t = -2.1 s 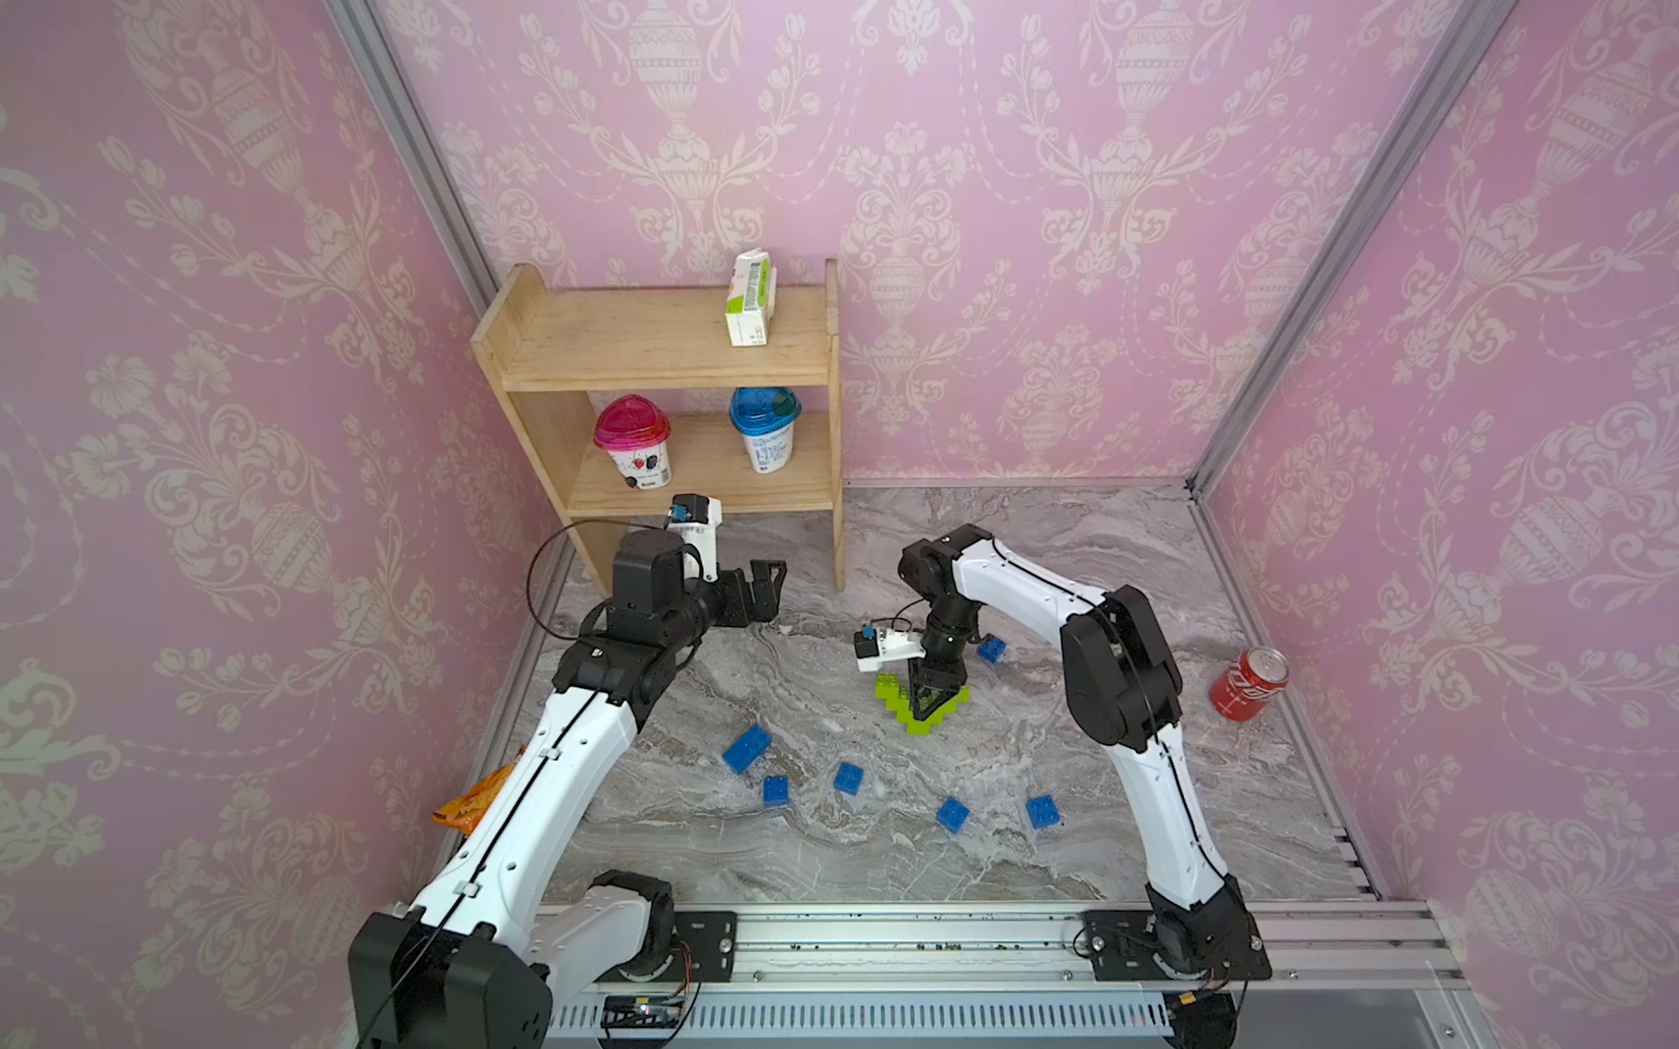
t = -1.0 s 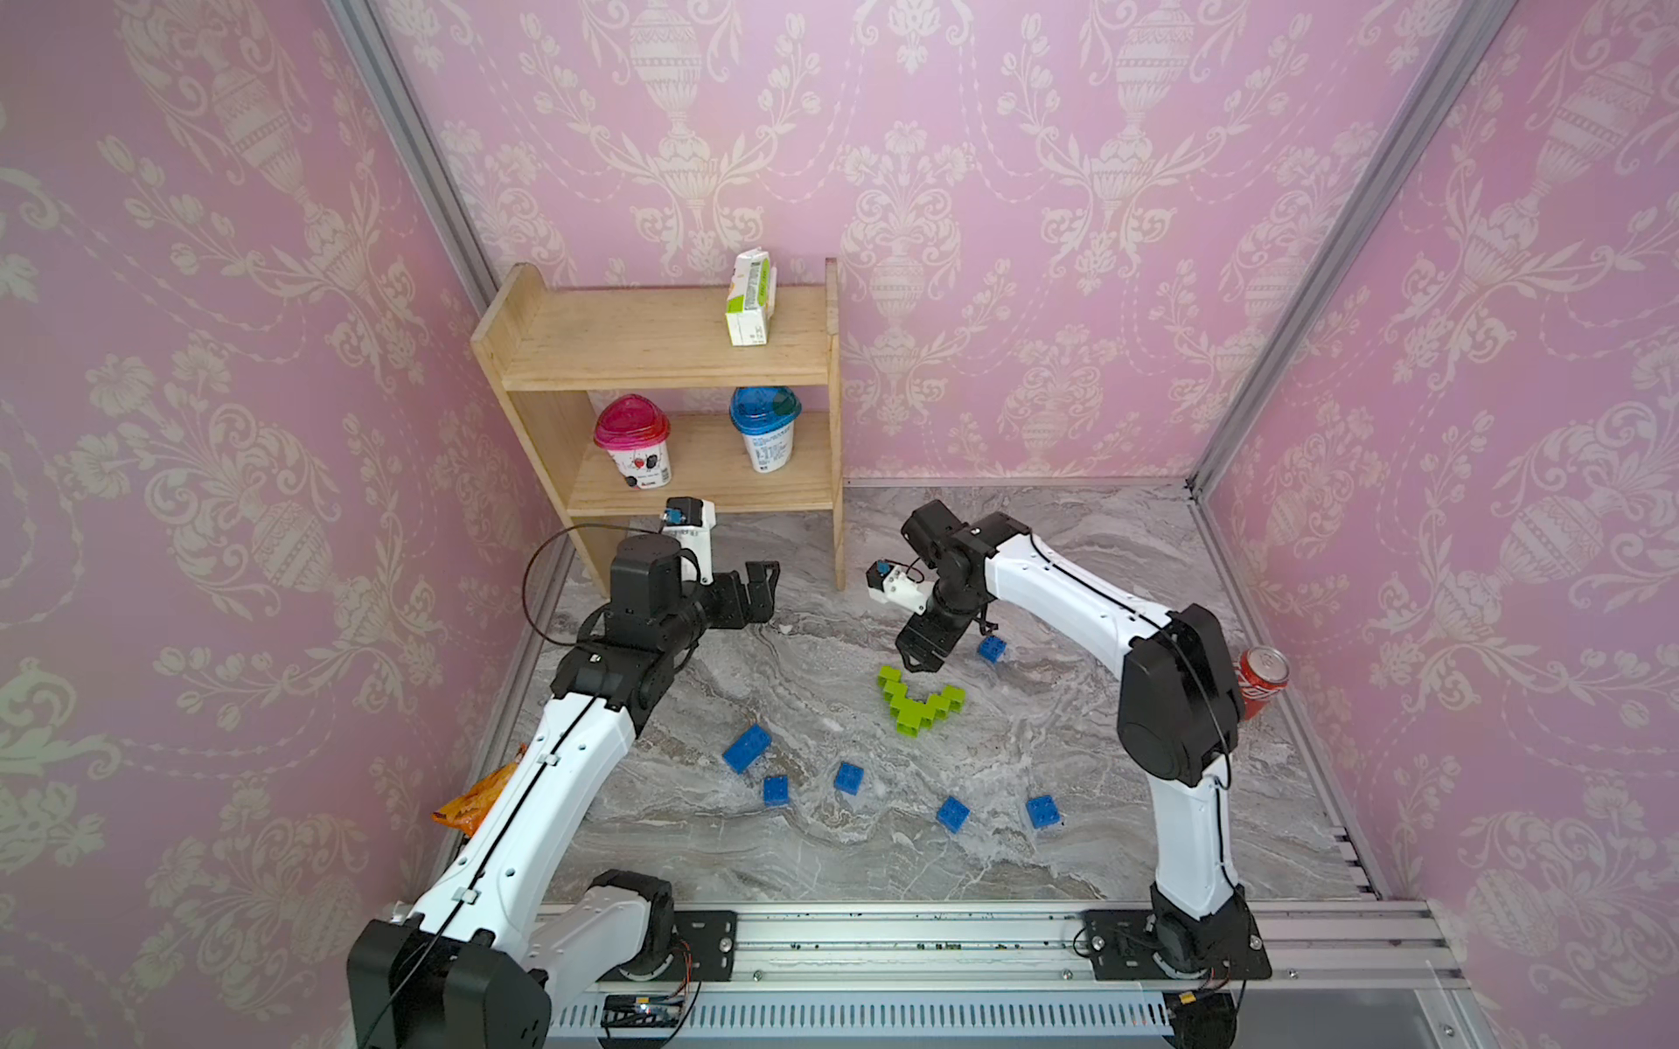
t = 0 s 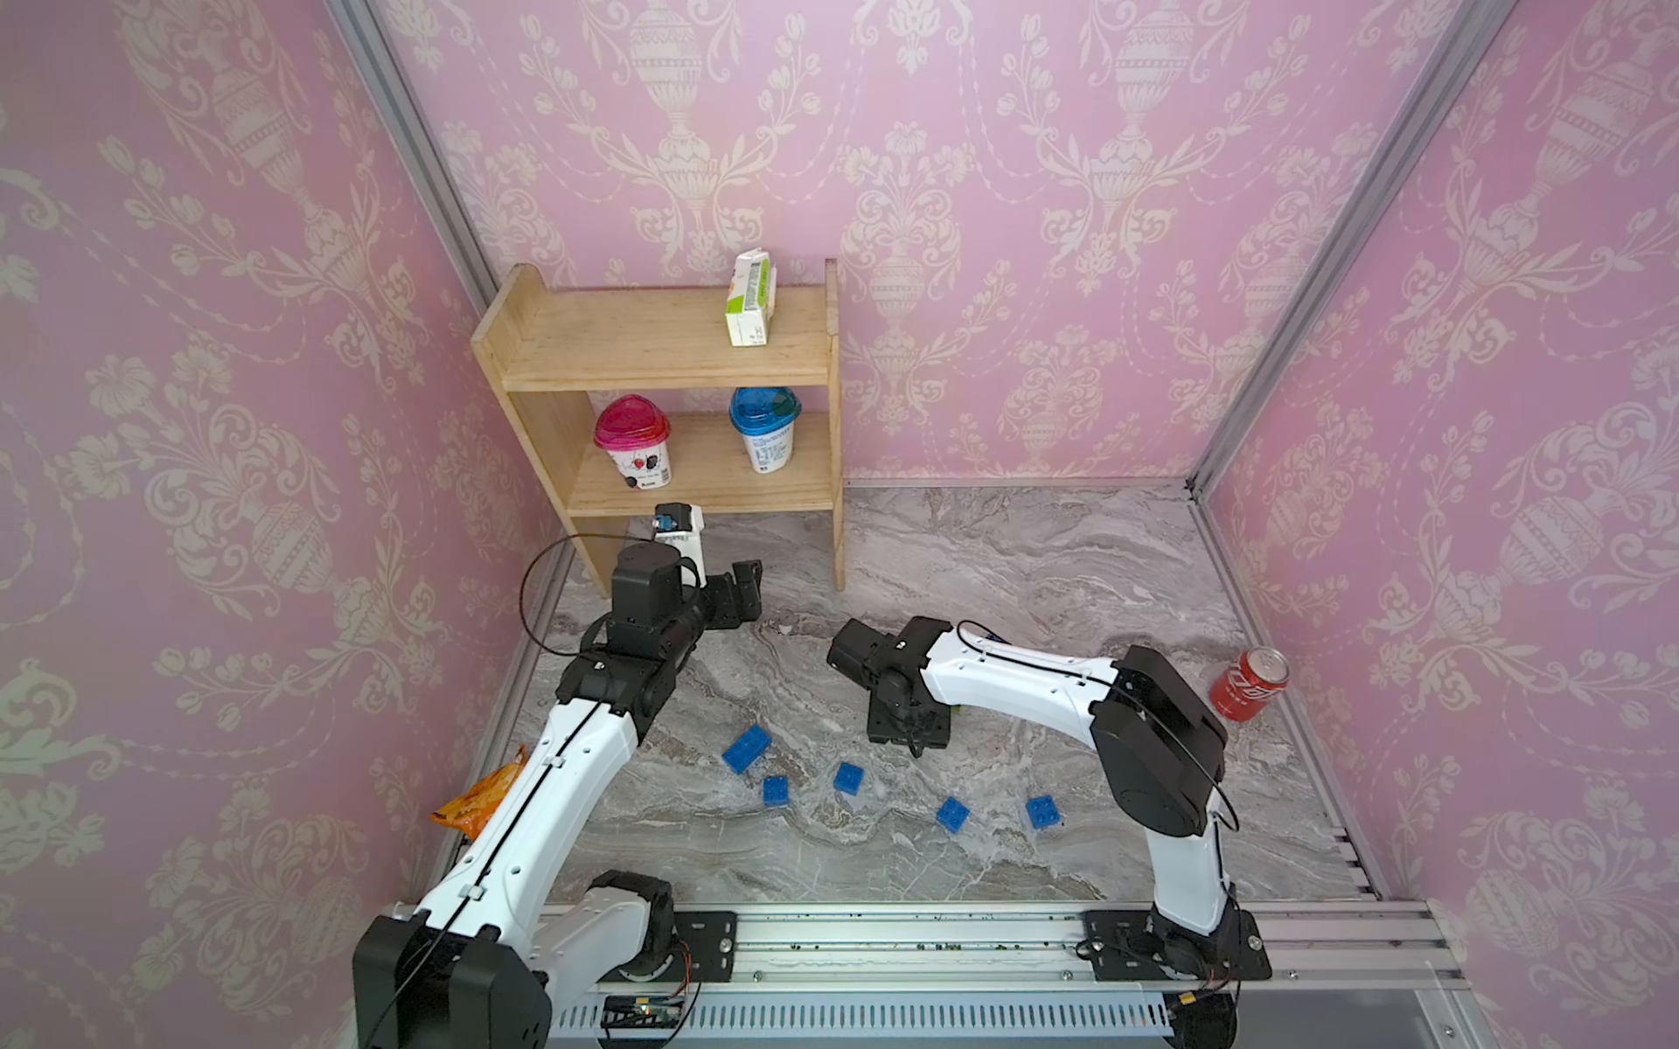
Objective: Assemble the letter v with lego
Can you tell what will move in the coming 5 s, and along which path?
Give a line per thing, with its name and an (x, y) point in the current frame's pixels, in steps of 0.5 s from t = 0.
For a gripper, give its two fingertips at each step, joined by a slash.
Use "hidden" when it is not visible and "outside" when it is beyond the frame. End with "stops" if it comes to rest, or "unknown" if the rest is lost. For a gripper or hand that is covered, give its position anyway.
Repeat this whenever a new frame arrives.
green V-shaped lego assembly: hidden (921, 705) hidden hidden hidden (913, 616) stops
robot's left gripper: (700, 570)/(759, 566) (702, 567)/(760, 563) (704, 566)/(762, 563) (705, 566)/(763, 563) (706, 567)/(764, 564) (705, 570)/(763, 566) (701, 574)/(760, 570) (677, 632)/(745, 622) (673, 698)/(733, 677) (649, 710)/(706, 682) (686, 728)/(740, 704)
robot's right gripper: (891, 732)/(928, 736) (894, 730)/(930, 734) (894, 723)/(928, 728) (900, 719)/(924, 722) (898, 705)/(919, 705) (904, 648)/(924, 646) (908, 637)/(928, 636) (902, 645)/(947, 640) (857, 785)/(889, 747) (841, 786)/(857, 761) (897, 698)/(917, 691)

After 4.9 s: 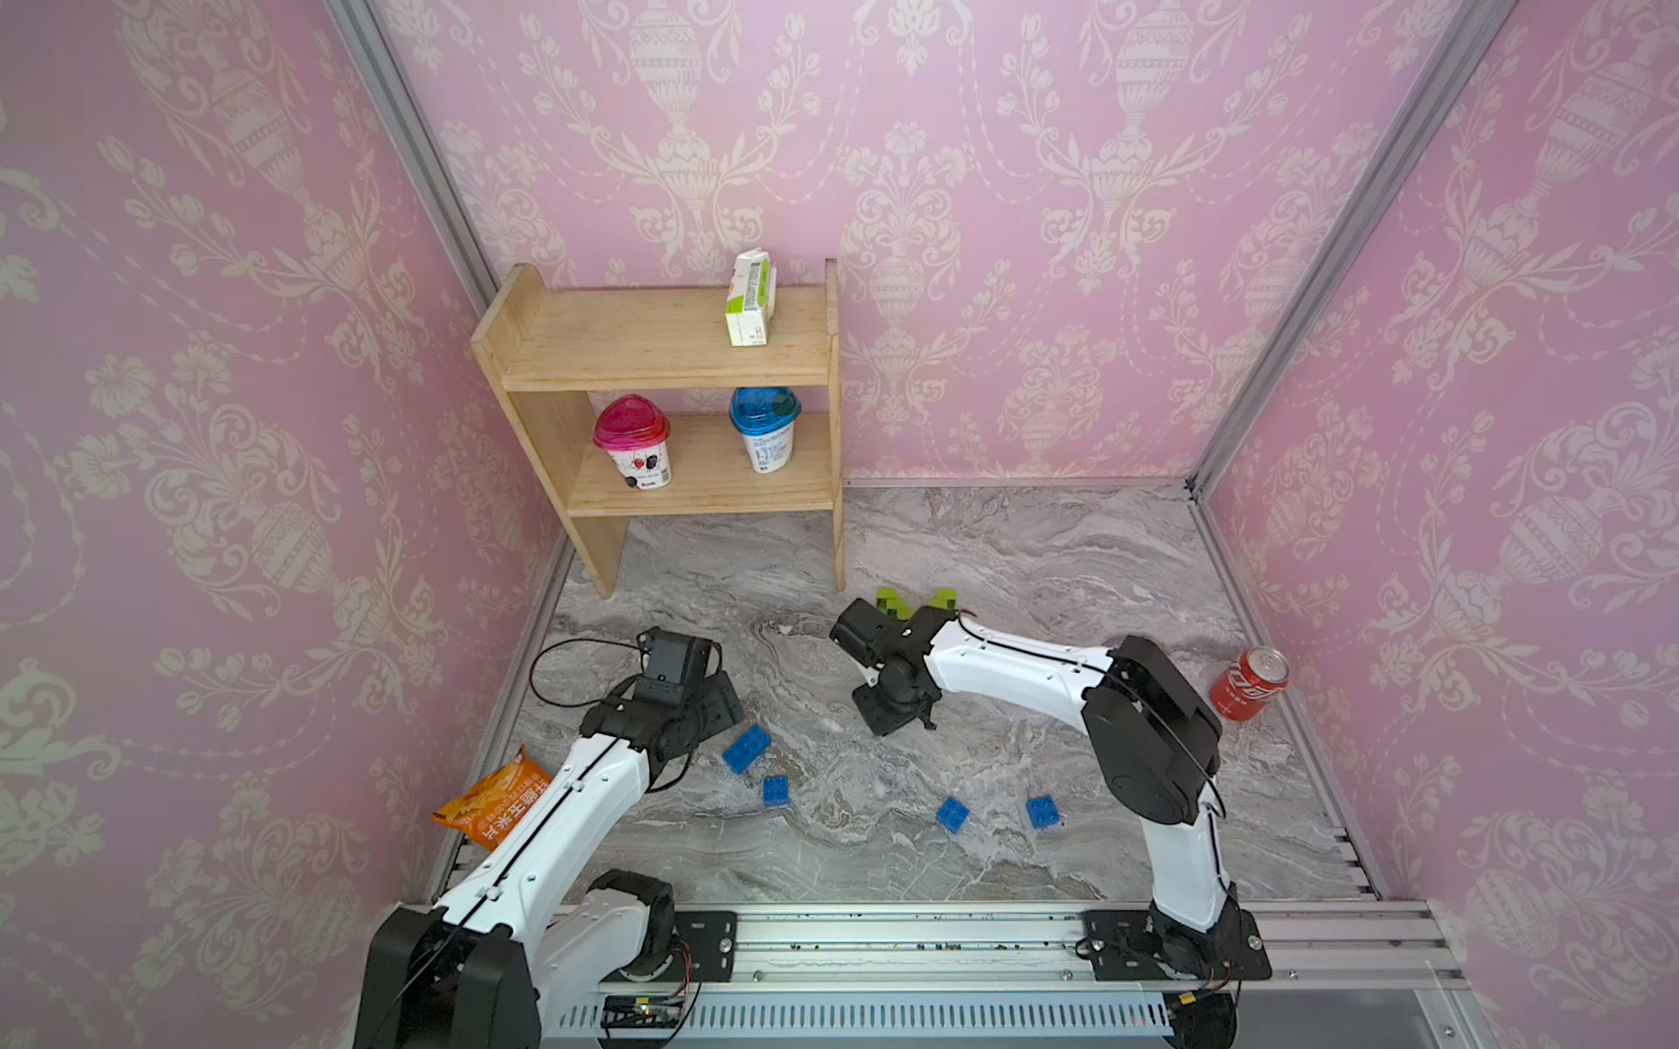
long blue lego brick: (745, 747) (745, 748) (745, 750) (776, 742) (807, 733) (832, 726) hidden hidden hidden hidden hidden
robot's left gripper: (675, 725)/(728, 699) (707, 725)/(762, 700) (719, 748)/(770, 717) (721, 756)/(768, 724) (744, 738)/(780, 718) (815, 704)/(862, 693) (709, 631)/(773, 617) (697, 639)/(759, 629) (695, 631)/(756, 621) (696, 634)/(756, 623) (716, 643)/(775, 632)
robot's right gripper: (878, 722)/(896, 712) (910, 702)/(931, 700) (895, 700)/(953, 694) (905, 704)/(963, 694) (932, 701)/(989, 694) (947, 714)/(1013, 704) (830, 726)/(899, 724) (818, 721)/(883, 735) (814, 720)/(873, 734) (833, 724)/(877, 730) (908, 688)/(953, 690)

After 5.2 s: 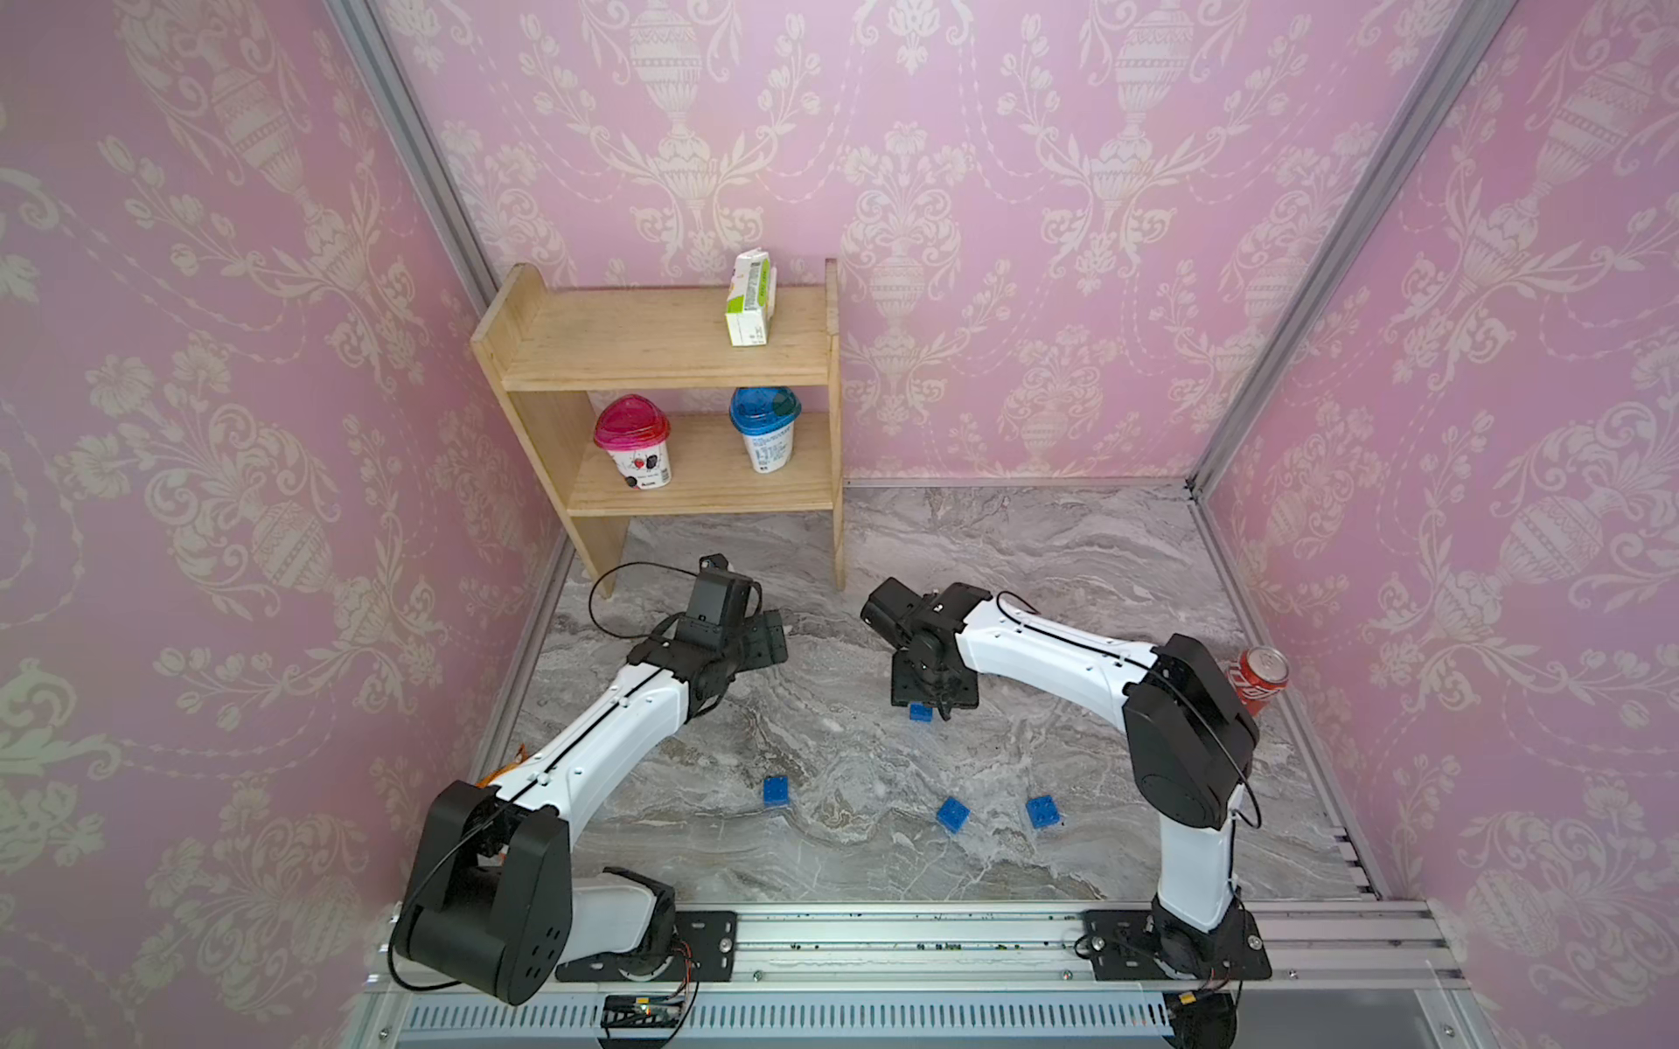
robot's right gripper: (909, 696)/(954, 697) (900, 702)/(944, 704) (897, 705)/(941, 709) (902, 704)/(945, 708) (903, 707)/(947, 709) (882, 693)/(924, 689) (886, 693)/(946, 681) (942, 843)/(985, 806) (945, 828)/(963, 813) (952, 729)/(973, 724) (935, 728)/(977, 724)

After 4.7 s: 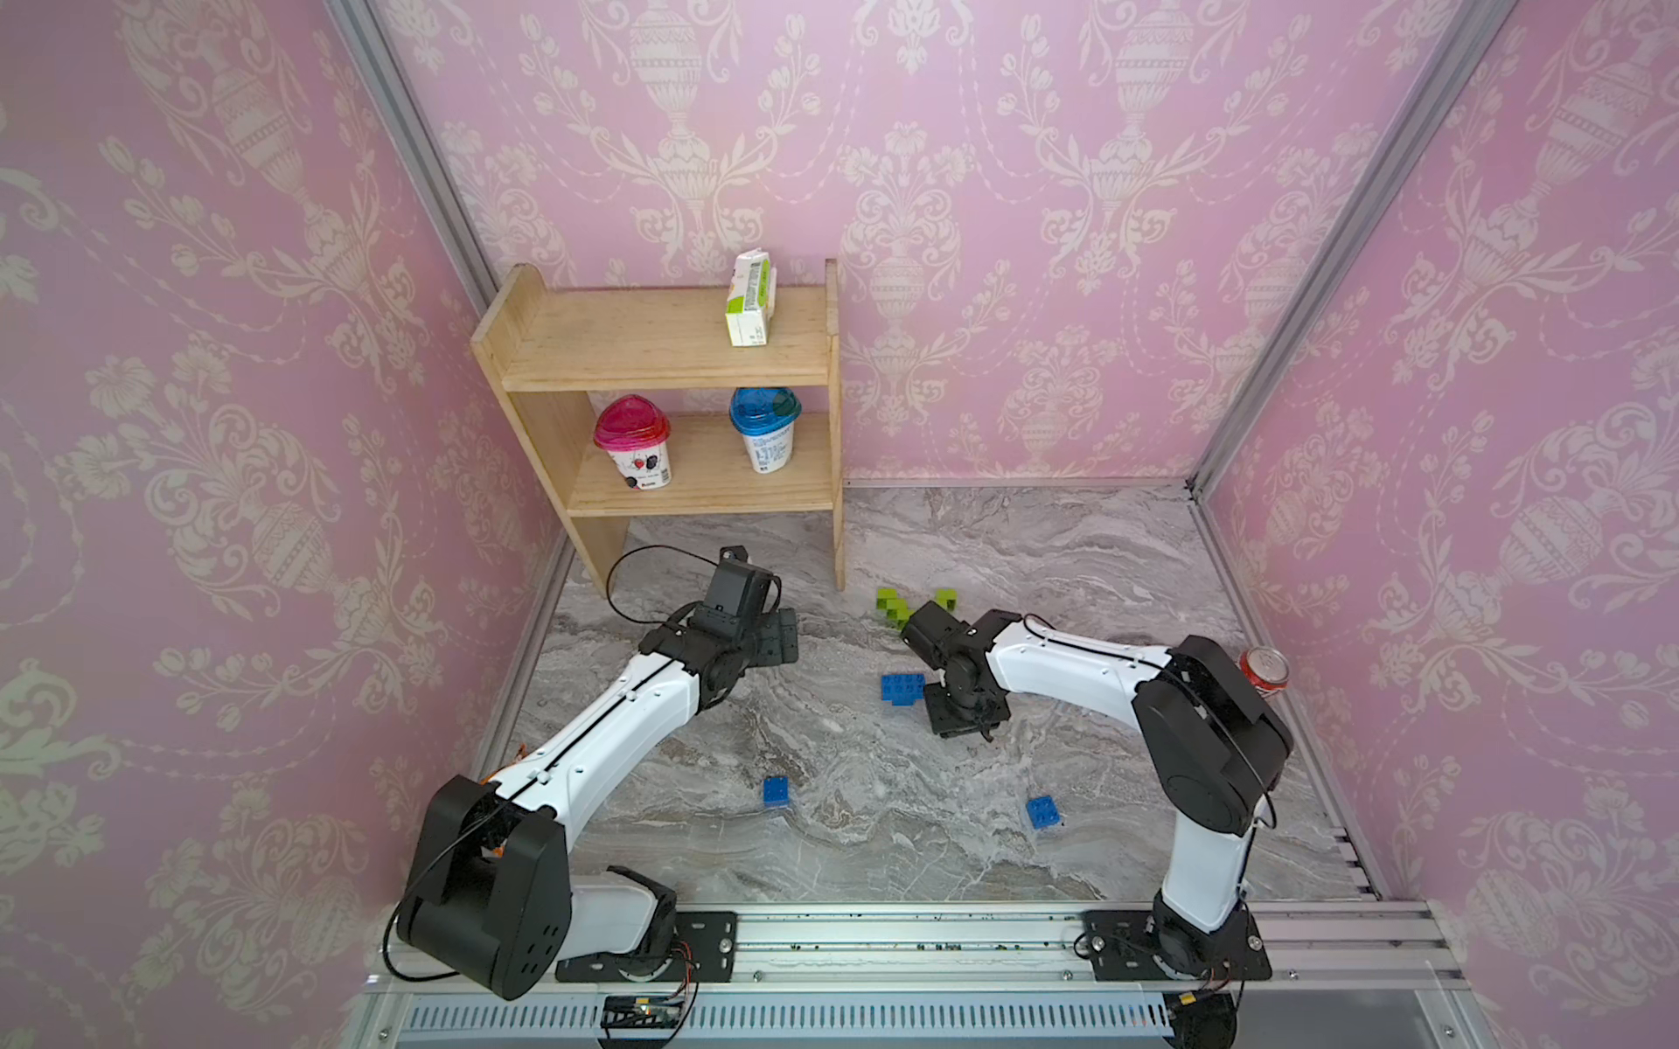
small blue lego brick: (1041, 810) (1041, 810) (1040, 809) (1039, 808) (1021, 777) (1007, 753) (1003, 743) (985, 722) (969, 711) stops
robot's right gripper: (948, 727)/(969, 723) (946, 733)/(997, 729) (1026, 811)/(1078, 809) (1025, 802)/(1049, 802) (984, 746)/(1024, 742) (991, 748)/(1025, 746) (1001, 752)/(1022, 751) (970, 701)/(991, 700) (962, 716)/(982, 712) stops

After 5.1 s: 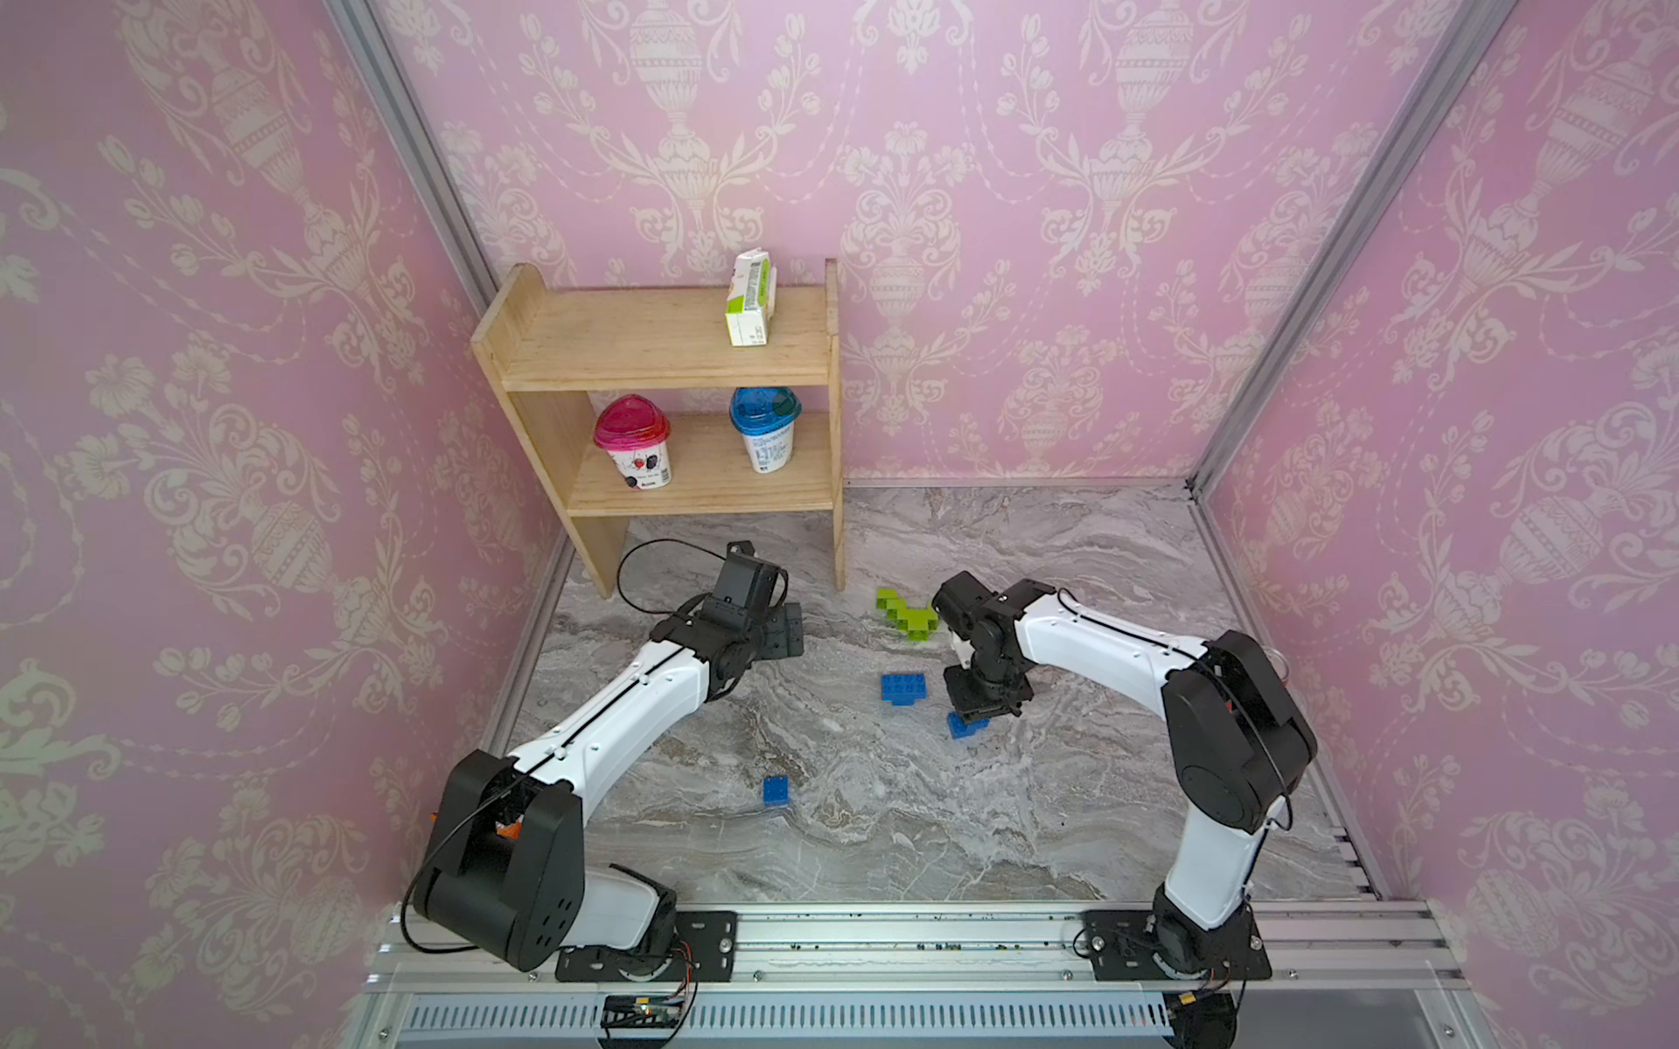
small blue lego brick: (960, 724) (960, 724) (965, 736) (972, 750) (976, 755) hidden hidden hidden hidden hidden (937, 677)
small blue lego brick: (973, 716) (971, 716) (974, 730) (979, 745) (981, 750) hidden hidden hidden hidden hidden hidden
robot's left gripper: (730, 630)/(792, 625) (733, 630)/(794, 625) (784, 652)/(837, 648) (799, 658)/(848, 652) (828, 672)/(866, 662) (846, 694)/(875, 680) (855, 695)/(877, 680) (867, 690)/(886, 674) (876, 691)/(892, 677) stops
robot's right gripper: (965, 719)/(985, 715) (960, 708)/(1004, 701) (969, 697)/(971, 696) (985, 746)/(1030, 736) (959, 756)/(992, 744) (963, 758)/(984, 750) (967, 702)/(985, 692) (960, 696)/(972, 680) (957, 688)/(965, 670) (952, 685)/(957, 666) (944, 684)/(945, 665)

